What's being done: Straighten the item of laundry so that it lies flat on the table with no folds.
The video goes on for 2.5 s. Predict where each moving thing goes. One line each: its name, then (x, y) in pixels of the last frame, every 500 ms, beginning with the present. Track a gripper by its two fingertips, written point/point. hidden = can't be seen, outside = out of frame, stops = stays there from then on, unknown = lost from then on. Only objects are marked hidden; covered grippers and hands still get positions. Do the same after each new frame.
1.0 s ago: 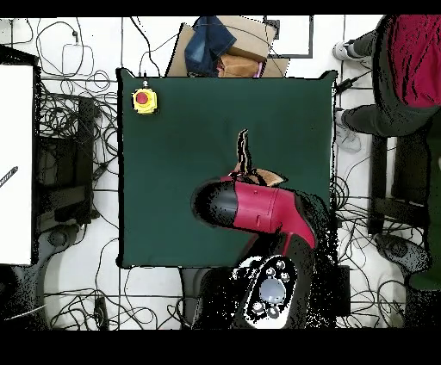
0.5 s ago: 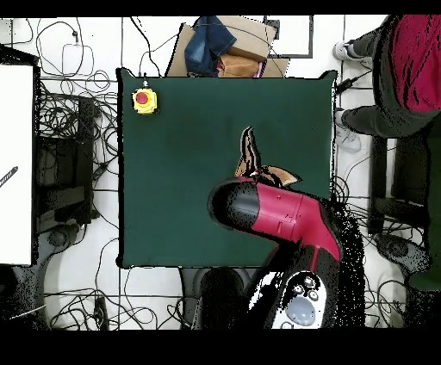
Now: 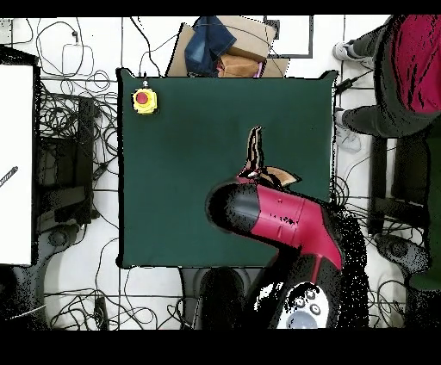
tan towel: (265, 168) (240, 175) (209, 182) (198, 185) (216, 191) (241, 197)
gripper: (274, 183)/(274, 183) (257, 190)/(257, 190) (219, 197)/(219, 197) (198, 199)/(198, 199) (215, 203)/(215, 203) (276, 209)/(276, 209)

